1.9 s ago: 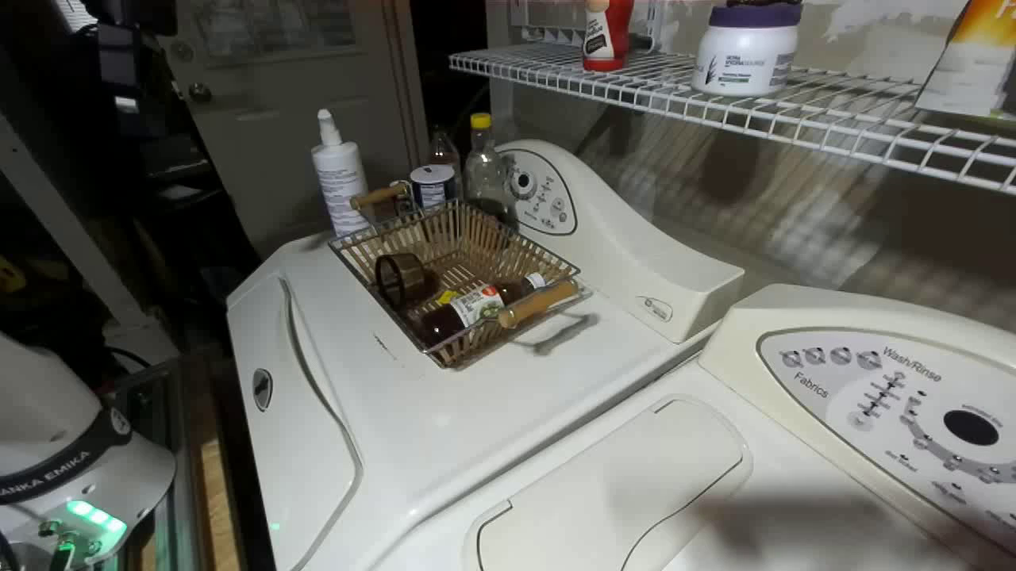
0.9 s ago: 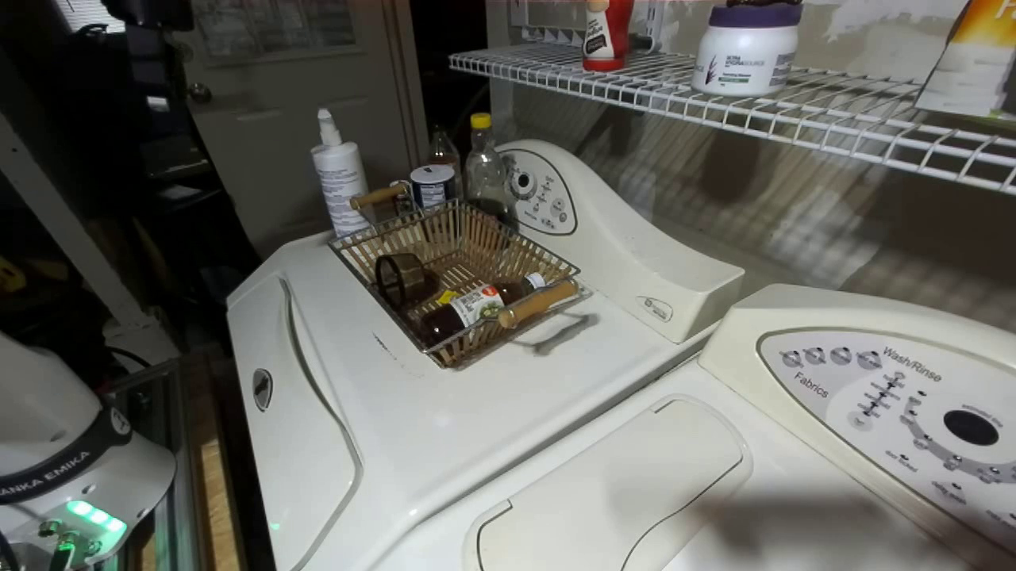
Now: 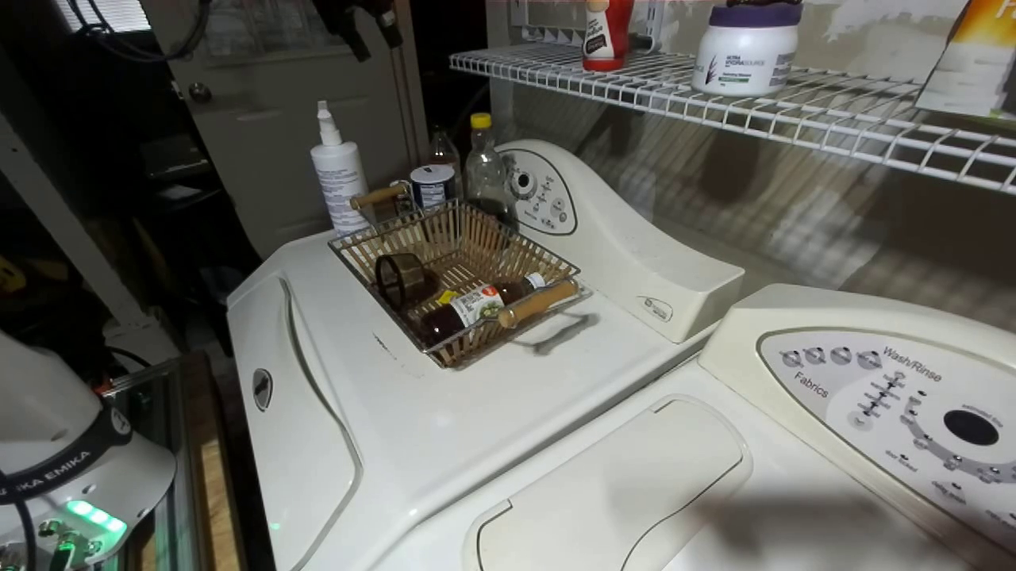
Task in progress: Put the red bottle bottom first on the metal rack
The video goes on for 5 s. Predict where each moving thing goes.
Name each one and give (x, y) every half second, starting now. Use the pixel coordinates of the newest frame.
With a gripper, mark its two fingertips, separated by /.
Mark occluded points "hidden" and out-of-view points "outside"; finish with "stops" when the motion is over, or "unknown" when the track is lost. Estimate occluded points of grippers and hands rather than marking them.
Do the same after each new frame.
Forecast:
gripper: (395, 44)/(367, 58) (420, 13)/(390, 32) (444, 1)/(415, 25) (504, 8)/(470, 15) (543, 12)/(505, 11) outside outside outside outside outside outside/(579, 7)

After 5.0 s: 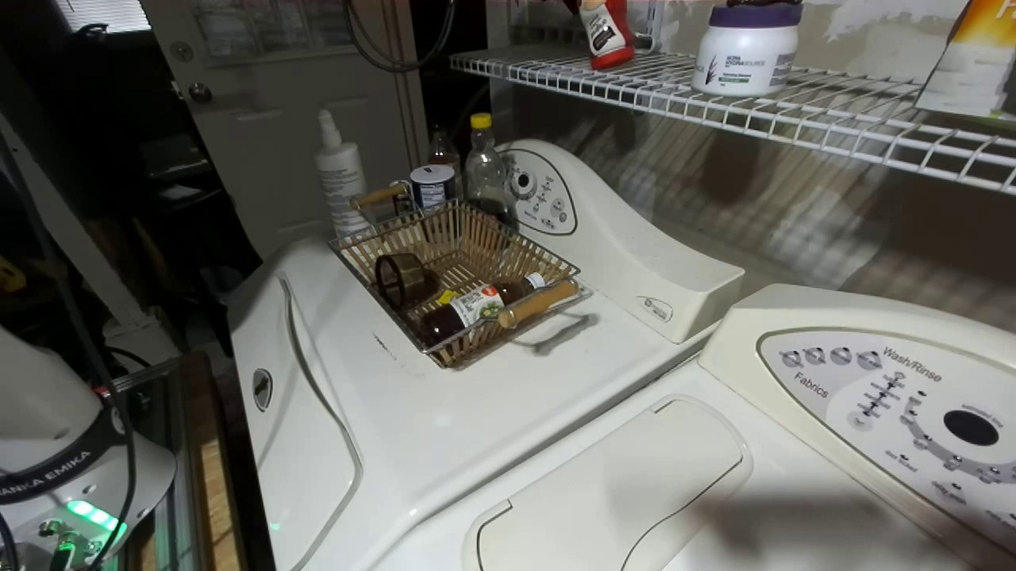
red squeeze bottle: (602, 24) (593, 30) (584, 36) stops
gripper: outside/(579, 7) outside/(567, 13) outside/(552, 35) (585, 18)/(539, 56) outside/(538, 17) outside/(539, 1) outside/(555, 4) outside (568, 22)/(570, 7) (566, 28)/(583, 1) (582, 30)/outside

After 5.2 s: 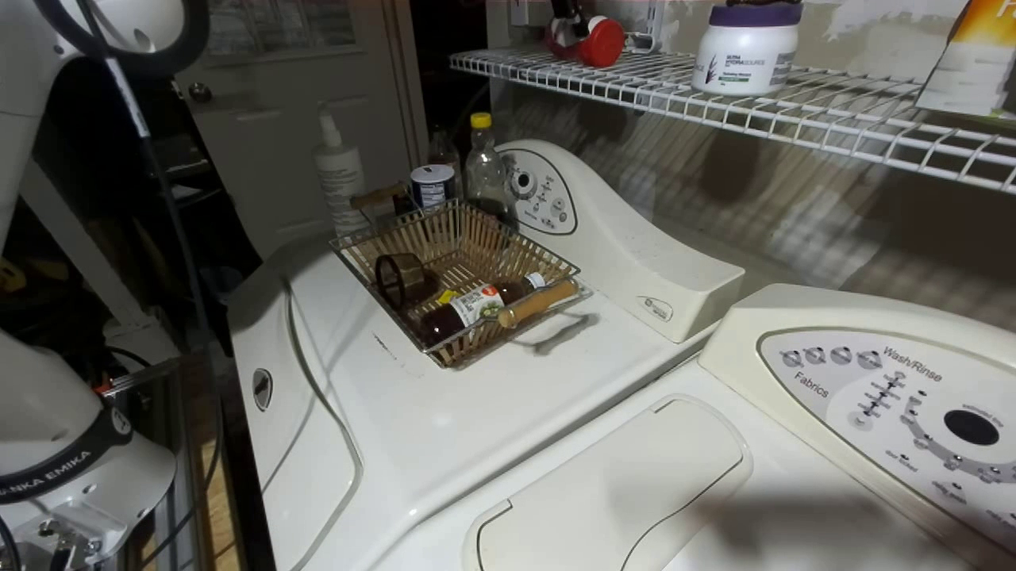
red squeeze bottle: (583, 40) (578, 40) (575, 40) (591, 23) (597, 9) (602, 1) (601, 0) (595, 2) (589, 4) stops
gripper: (584, 33)/outside (575, 53)/(602, 23) (581, 54)/(601, 31) (604, 28)/(615, 8) outside outside outside outside outside outside outside

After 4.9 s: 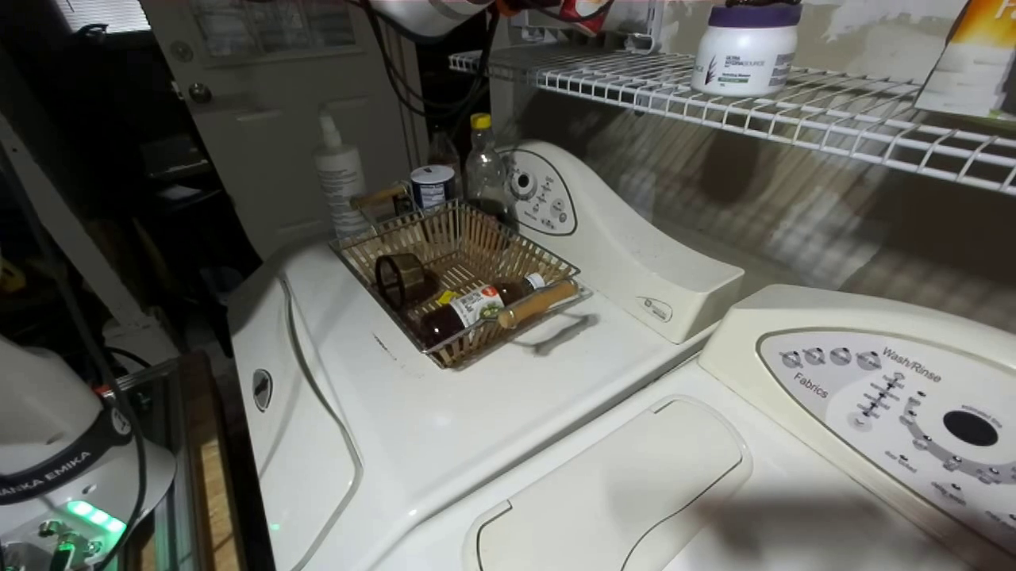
red squeeze bottle: (583, 3) (580, 0) (591, 3) (600, 10) (606, 19) (609, 23) (606, 24) stops

